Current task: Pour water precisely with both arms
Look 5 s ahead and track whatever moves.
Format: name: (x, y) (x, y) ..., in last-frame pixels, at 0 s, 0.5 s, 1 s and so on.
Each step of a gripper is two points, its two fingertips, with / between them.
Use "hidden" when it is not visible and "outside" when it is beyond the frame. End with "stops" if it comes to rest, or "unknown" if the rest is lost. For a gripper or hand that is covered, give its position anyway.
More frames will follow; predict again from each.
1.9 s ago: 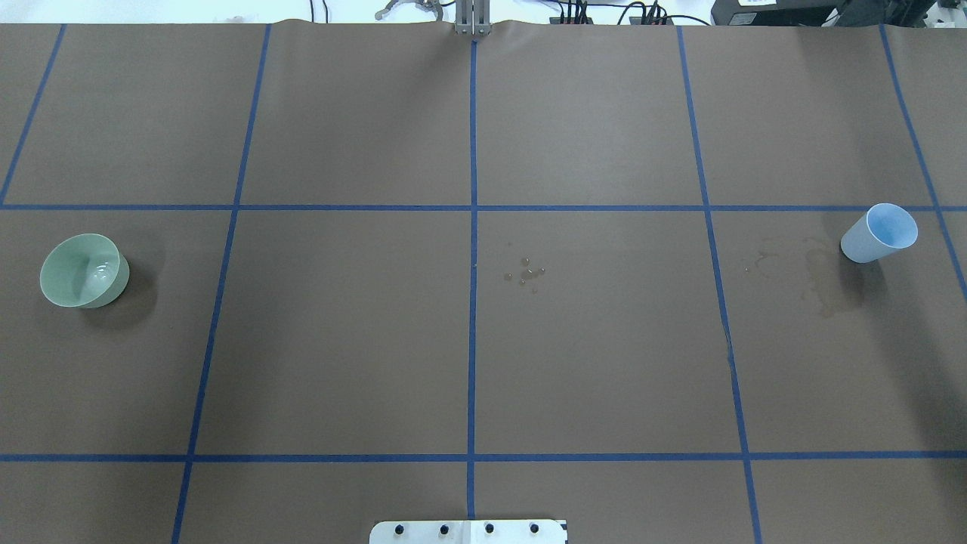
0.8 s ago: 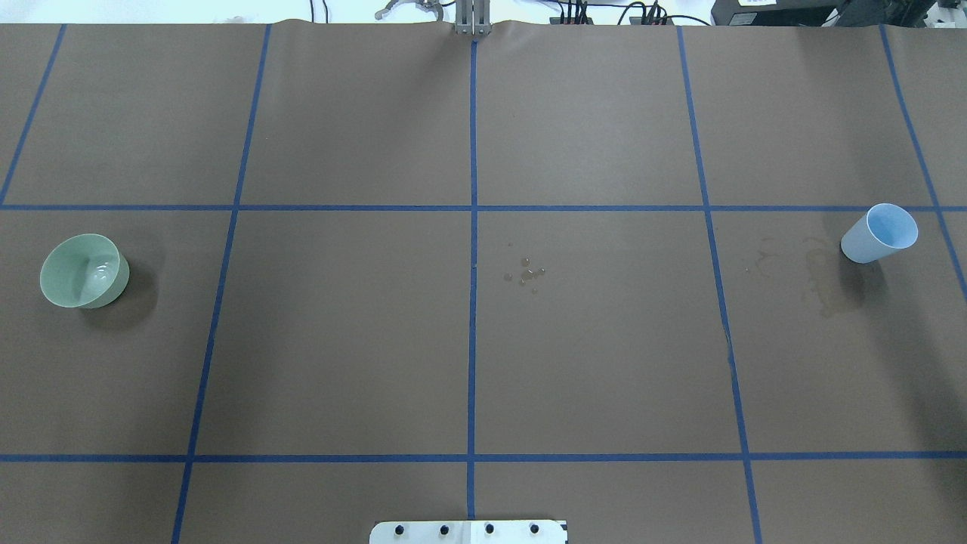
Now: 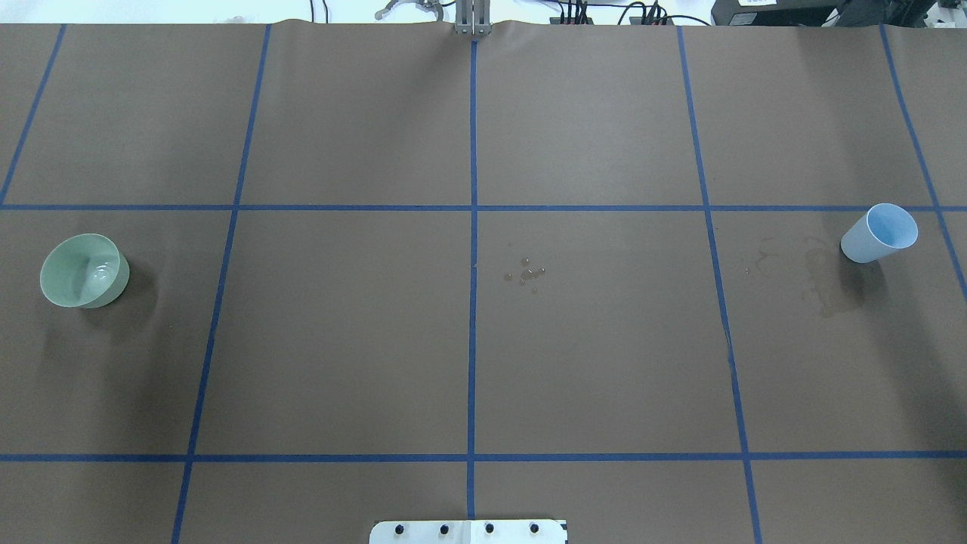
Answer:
pale green bowl: (85, 272) (85, 272) (85, 272) (144, 267) (261, 256) (379, 245) (428, 247) (452, 254) (470, 260) stops
robot's left gripper: outside outside/(22, 267) (16, 265)/(65, 265) (53, 278)/(68, 278) (123, 255)/(124, 255) (340, 258)/(341, 258) (430, 269)/(432, 269) (436, 273)/(438, 272) (434, 275)/(441, 272) (431, 266)/(465, 252) (425, 248)/(466, 230)
robot's right gripper: outside outside outside outside outside outside outside outside outside outside (949, 255)/outside

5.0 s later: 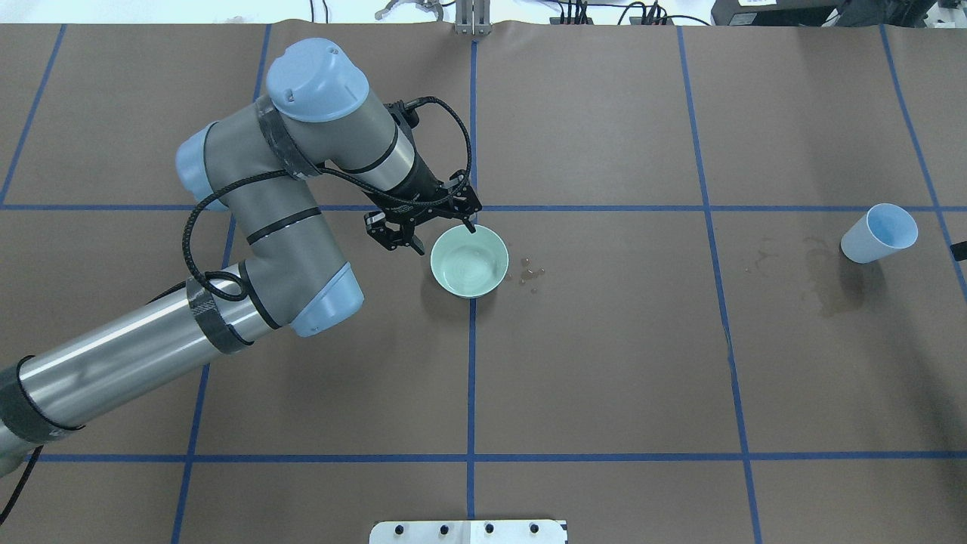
robot's left gripper: (425, 248)/(466, 230) (408, 246)/(458, 224) stops
robot's right gripper: (949, 255)/outside (936, 279)/outside (942, 277)/outside (931, 267)/outside (902, 263)/(936, 234) (881, 267)/(913, 238) (869, 265)/(902, 237) (862, 260)/(894, 232) (854, 254)/(888, 225) (849, 246)/(883, 218) (841, 236)/(868, 213)

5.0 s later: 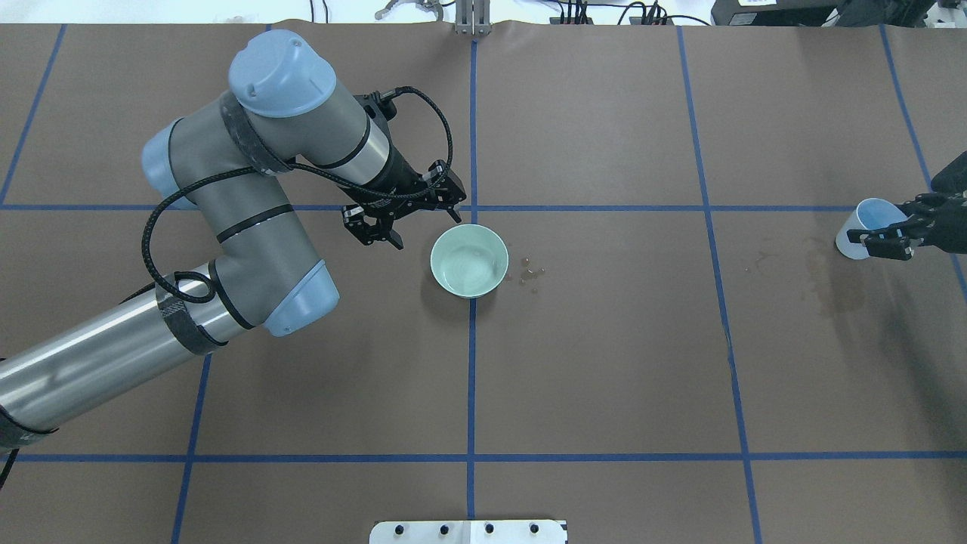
light blue cup: (872, 228) (829, 201) (723, 169) (597, 189) (522, 213) (517, 212) (511, 212) stops
robot's left gripper: (402, 242)/(455, 218) (401, 237)/(454, 213) (353, 221)/(405, 196) (224, 202)/(277, 183) (186, 200)/(237, 182) stops
robot's right gripper: (841, 236)/(868, 214) (811, 206)/(835, 187) (702, 172)/(730, 157) (560, 191)/(593, 173) (498, 219)/(531, 192) (512, 230)/(530, 190) (498, 241)/(501, 197) (495, 235)/(486, 192) (502, 237)/(487, 196) (514, 238)/(493, 200) (505, 238)/(483, 199)

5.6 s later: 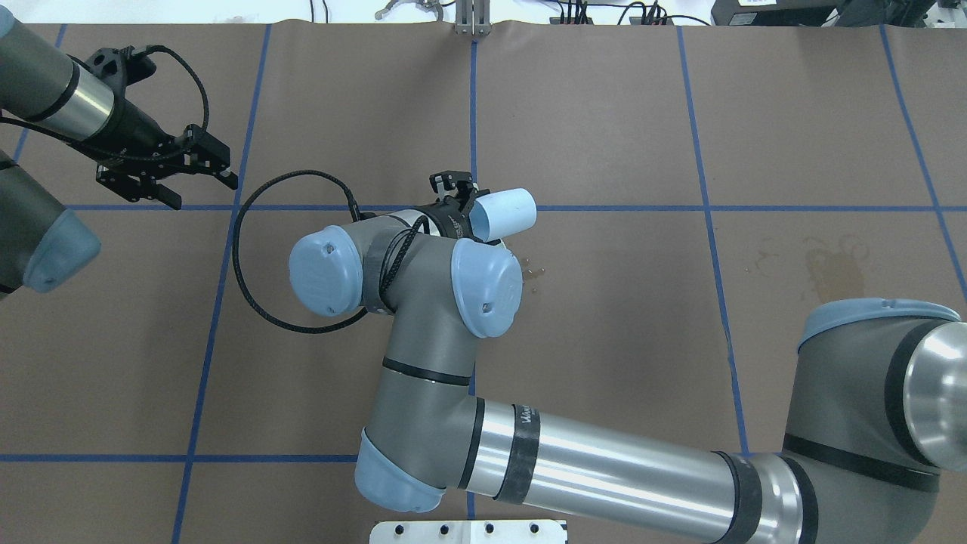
light blue cup: (502, 215) hidden (673, 199) (779, 215) (832, 230) (864, 242) (870, 242) (874, 243) stops
robot's right gripper: (491, 240)/(484, 196) (564, 229)/(573, 184) (641, 216)/(665, 178) (745, 224)/(778, 197) (824, 243)/(861, 227) (836, 234)/(873, 230) (842, 238)/(878, 235) (845, 239)/(881, 236) (844, 242)/(894, 238) (844, 243)/(893, 238) (864, 238)/(914, 230)

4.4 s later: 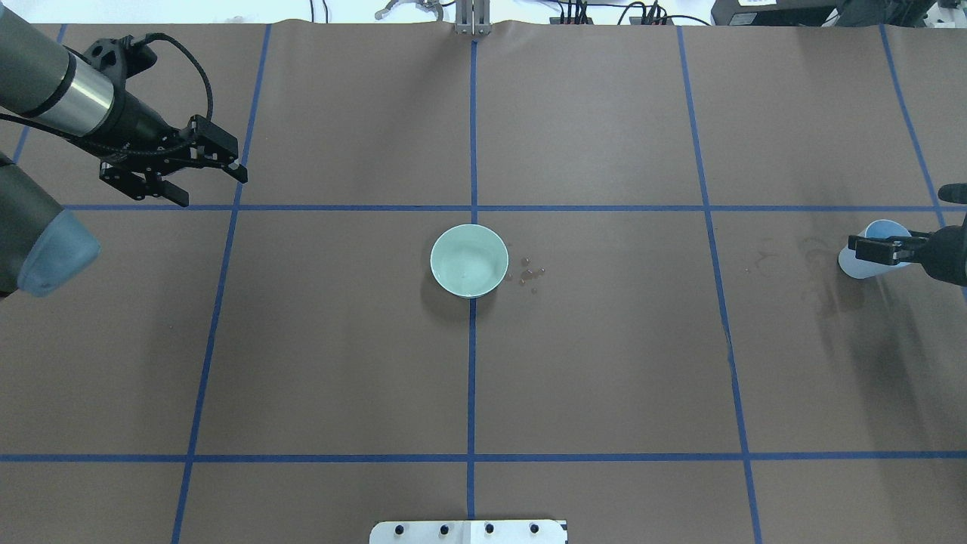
pale green bowl: (470, 260) (470, 260) (470, 260) (470, 260) (470, 260) (470, 260) (452, 250) (401, 230) (192, 257) (63, 276) (53, 284)
robot's left gripper: (189, 200)/(243, 178) (190, 199)/(245, 177) (270, 224)/(325, 203) (379, 243)/(433, 225) (410, 266)/(457, 254) (424, 273)/(447, 267) (422, 250)/(423, 250) (240, 241)/(242, 240) (86, 265)/(87, 265) (16, 275)/(18, 275) (6, 277)/(18, 279)
robot's right gripper: (844, 243)/(893, 238) (860, 239)/(910, 232) (904, 223)/(951, 219) outside outside outside outside outside stops

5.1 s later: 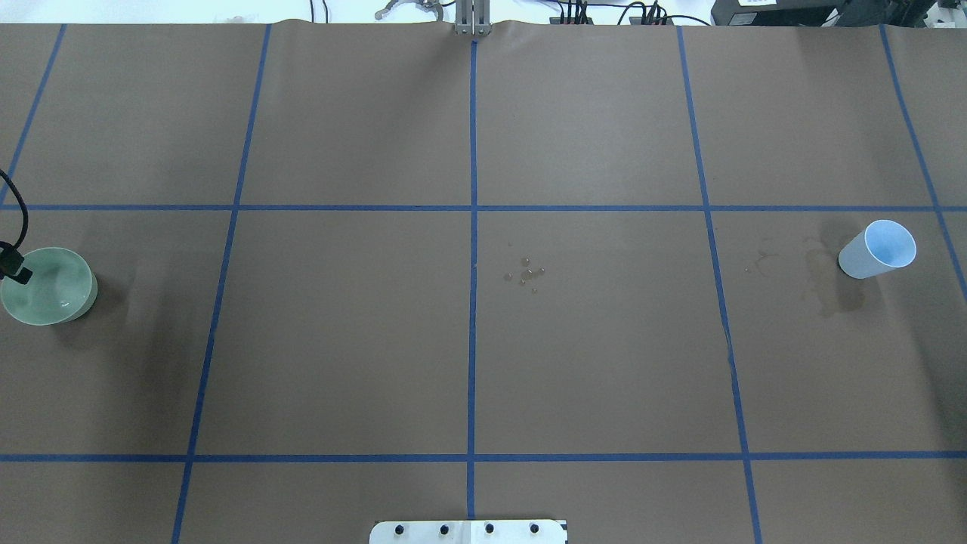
robot's left gripper: (4, 273)/(21, 277) outside outside outside outside outside outside outside outside stops

